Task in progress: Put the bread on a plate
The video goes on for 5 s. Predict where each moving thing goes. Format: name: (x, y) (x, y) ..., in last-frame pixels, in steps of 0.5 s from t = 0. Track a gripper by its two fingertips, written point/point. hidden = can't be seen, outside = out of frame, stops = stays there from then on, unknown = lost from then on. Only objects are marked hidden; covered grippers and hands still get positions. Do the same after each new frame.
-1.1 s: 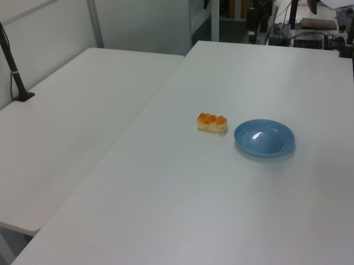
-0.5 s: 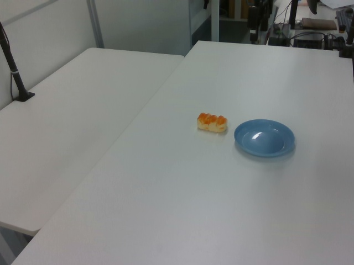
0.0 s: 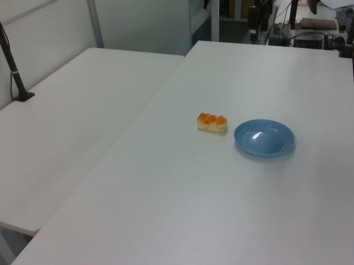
bread roll with orange top: (212, 123) (212, 123) (212, 123) (212, 123) (212, 123) (212, 123) (212, 123) (213, 120) (234, 107) (265, 127) (264, 133)
gripper: (263, 31)/(254, 41) (255, 37)/(245, 47) (236, 64)/(226, 74) (221, 91)/(213, 102) (216, 112)/(209, 125) (213, 119)/(206, 129) (212, 120)/(206, 129) (210, 121)/(206, 127) (234, 103)/(230, 109) (262, 125)/(259, 133) (263, 129)/(257, 141)

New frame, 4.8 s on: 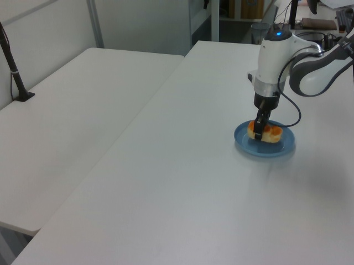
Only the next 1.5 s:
gripper: (262, 130)/(258, 139) (259, 117)/(251, 132) (253, 69)/(243, 83) (261, 36)/(251, 48)

